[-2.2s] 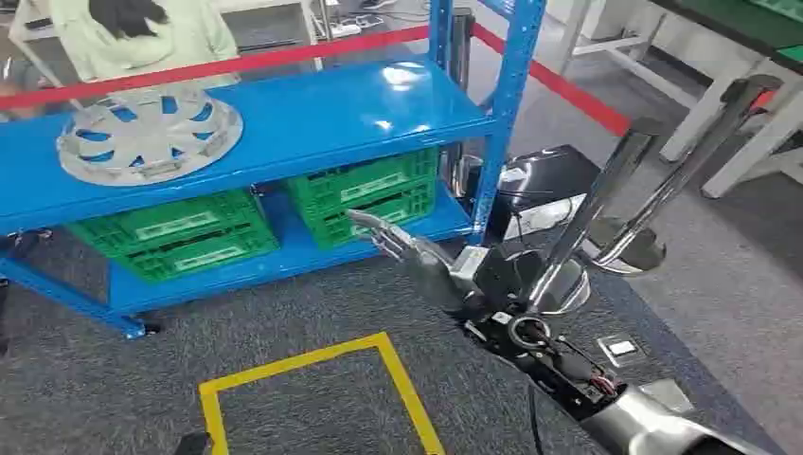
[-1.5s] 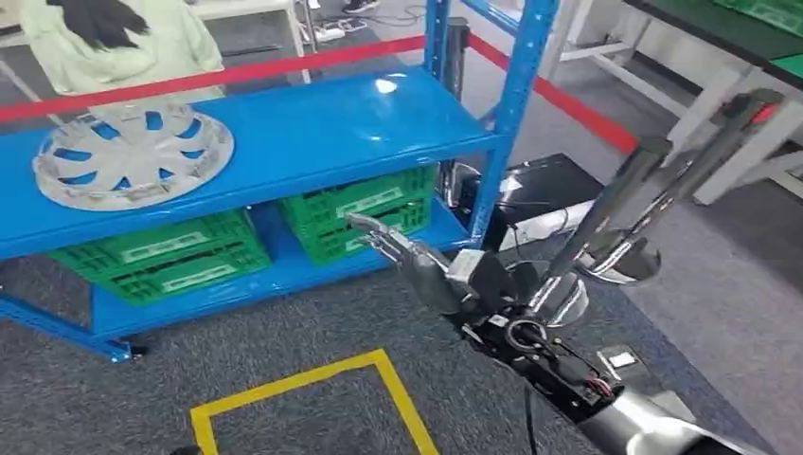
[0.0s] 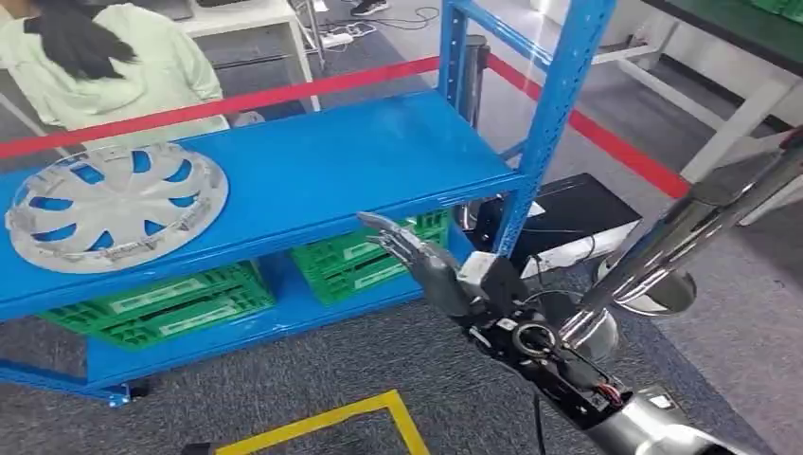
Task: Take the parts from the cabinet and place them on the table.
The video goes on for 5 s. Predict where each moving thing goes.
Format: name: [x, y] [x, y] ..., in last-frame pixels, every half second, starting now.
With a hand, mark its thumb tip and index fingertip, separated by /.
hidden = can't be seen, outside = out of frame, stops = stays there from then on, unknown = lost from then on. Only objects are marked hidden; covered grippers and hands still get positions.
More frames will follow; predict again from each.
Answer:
gray plastic hubcap: [118, 206] [124, 223] [120, 243] [120, 257] [137, 256] [183, 241] [235, 222] [295, 209] [357, 201] [387, 201] [379, 201]
right robot hand: [414, 254]/[358, 214] [409, 255]/[352, 216] [408, 255]/[351, 214] [403, 254]/[347, 215] [407, 255]/[351, 214] [407, 256]/[351, 215] [406, 257]/[349, 216] [401, 258]/[344, 216] [402, 257]/[346, 215] [403, 248]/[351, 204] [383, 235]/[344, 187]

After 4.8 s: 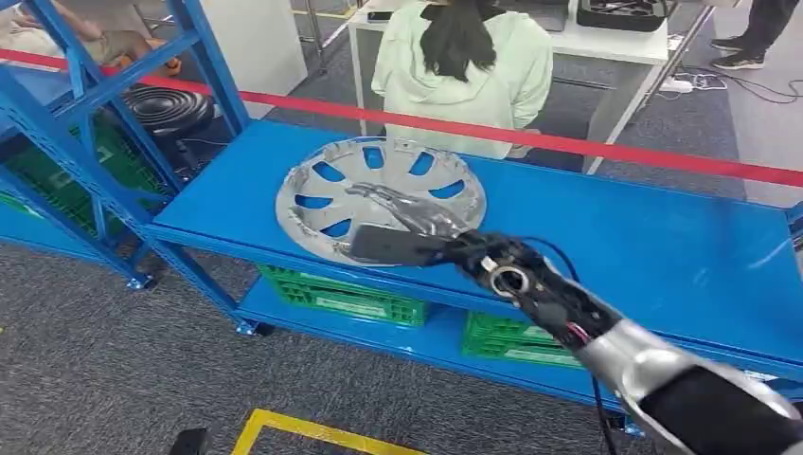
right robot hand: [393, 236]/[346, 190] [368, 234]/[340, 184] [365, 214]/[309, 158] [339, 184]/[267, 118] [364, 250]/[295, 188] [395, 290]/[328, 236] [411, 307]/[346, 252] [427, 309]/[369, 255] [431, 301]/[370, 252] [427, 295]/[371, 246] [427, 278]/[378, 223]

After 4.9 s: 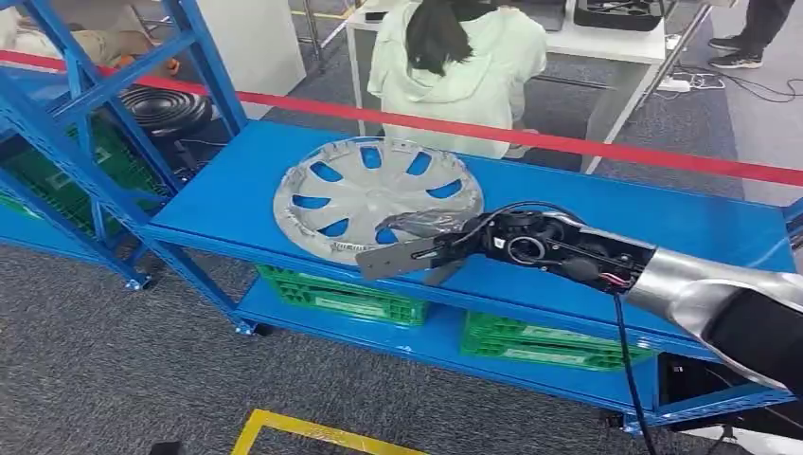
gray plastic hubcap: [379, 201] [379, 201] [379, 201] [379, 201] [379, 201] [379, 201] [379, 201] [380, 204] [387, 206] [396, 203] [380, 182]
right robot hand: [425, 283]/[375, 227] [424, 275]/[377, 221] [415, 279]/[368, 228] [407, 282]/[362, 234] [403, 284]/[359, 237] [409, 284]/[365, 238] [423, 282]/[375, 236] [415, 276]/[378, 239] [406, 269]/[382, 241] [402, 262]/[382, 236] [385, 237]/[375, 209]

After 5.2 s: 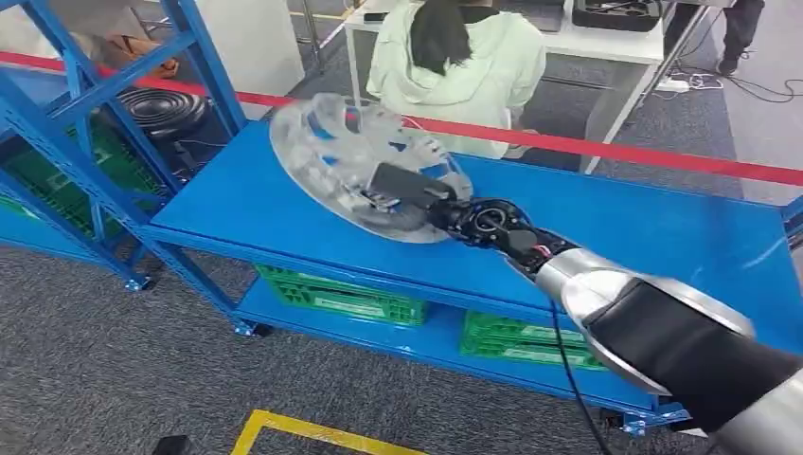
gray plastic hubcap: [370, 168] [281, 135] [232, 110] [177, 164] [133, 239] [100, 303] [96, 314] [129, 267] [175, 236] [200, 218] [194, 215]
right robot hand: [373, 222]/[371, 192] [313, 192]/[319, 163] [300, 189]/[305, 157] [290, 246]/[289, 209] [258, 321]/[257, 277] [225, 386]/[226, 337] [229, 398]/[228, 345] [244, 354]/[249, 310] [260, 328]/[269, 290] [272, 319]/[283, 283] [278, 324]/[286, 283]

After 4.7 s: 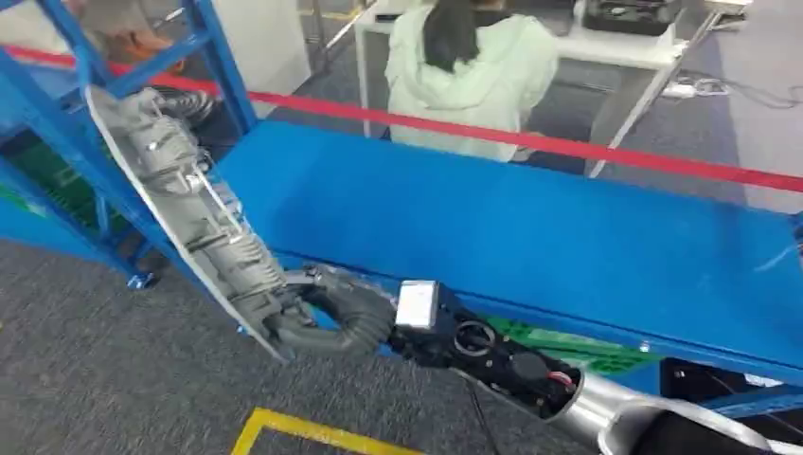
gray plastic hubcap: [191, 221] [197, 209] [178, 205] [205, 201] [184, 201] [205, 190] [218, 188] [221, 191] [237, 198] [251, 201] [236, 204]
right robot hand: [272, 327]/[281, 287] [282, 322]/[290, 280] [271, 326]/[282, 282] [292, 323]/[302, 282] [280, 327]/[294, 284] [285, 319]/[301, 278] [293, 316]/[309, 275] [292, 315]/[307, 274] [300, 315]/[314, 276] [308, 314]/[321, 277] [304, 320]/[316, 279]

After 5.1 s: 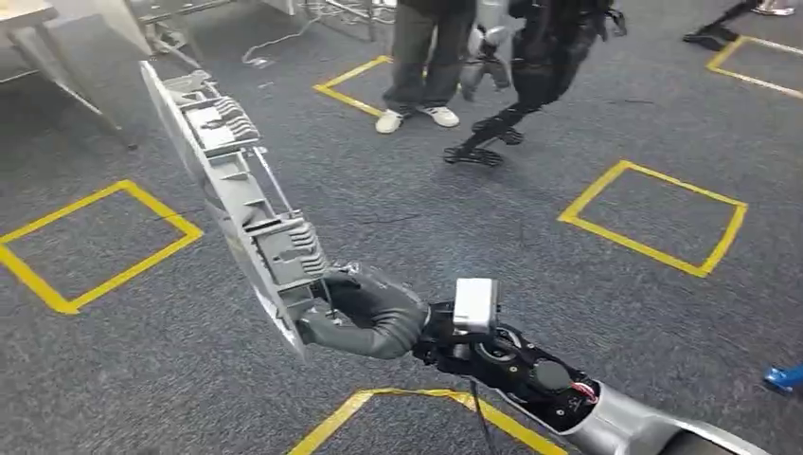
gray plastic hubcap: [232, 205] [238, 205] [223, 202] [235, 204] [232, 210] [236, 212] [229, 213] [235, 214] [232, 219] stops

